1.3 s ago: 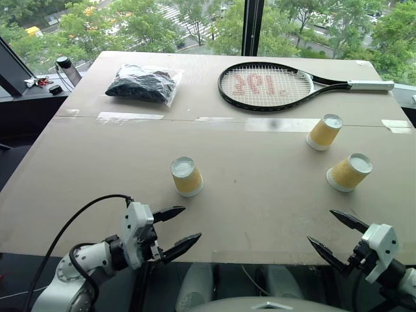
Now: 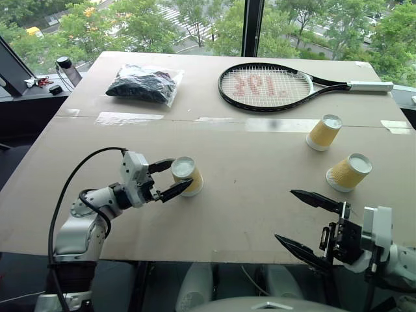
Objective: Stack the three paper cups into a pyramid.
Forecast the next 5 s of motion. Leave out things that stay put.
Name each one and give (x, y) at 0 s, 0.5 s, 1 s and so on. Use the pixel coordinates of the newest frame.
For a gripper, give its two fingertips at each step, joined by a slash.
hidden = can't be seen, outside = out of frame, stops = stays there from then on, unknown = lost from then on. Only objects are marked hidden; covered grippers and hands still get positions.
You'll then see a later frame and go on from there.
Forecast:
yellow paper cup: (187, 177) (214, 150) (234, 133) (233, 136) (233, 137) (235, 137) (234, 137) (230, 137) (228, 137) stops
yellow paper cup: (348, 173) (348, 173) (347, 172) (346, 172) (347, 172) (348, 173) (347, 172) (330, 159) (293, 150) (257, 142) (252, 139)
left gripper: (178, 160)/(194, 179) (208, 136)/(222, 148) (232, 119)/(243, 130) (229, 122)/(241, 134) (218, 132)/(230, 151) (216, 157)/(222, 184) (220, 166)/(225, 198) (211, 162)/(219, 193) (196, 165)/(207, 194) (181, 168)/(195, 194) (173, 167)/(189, 193)
right gripper: (274, 235)/(290, 190) (276, 217)/(298, 180) (282, 208)/(311, 178) (291, 211)/(324, 185) (315, 192)/(350, 174) (345, 164)/(382, 160) (342, 159)/(372, 159) (325, 147)/(349, 146) (287, 140)/(309, 136) (249, 133)/(269, 126) (244, 130)/(267, 121)

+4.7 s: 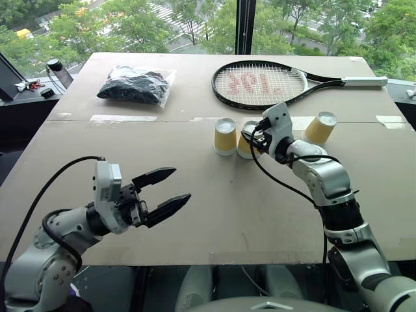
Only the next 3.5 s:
yellow paper cup: (319, 130) (319, 130) (319, 130) (319, 130) (284, 111) (243, 107) (242, 112) (243, 112)
left gripper: (176, 168)/(191, 194) (172, 166)/(187, 192) (177, 158)/(191, 187) (178, 162)/(192, 191) (157, 160)/(175, 183) (135, 172)/(154, 194) (128, 174)/(148, 198) (133, 168)/(151, 193)
right gripper: (241, 132)/(261, 124) (246, 129)/(270, 118) (304, 112)/(335, 108) (312, 118)/(332, 114) (278, 103)/(300, 93) (233, 103)/(251, 83) (236, 111)/(256, 85) (261, 96)/(283, 65)

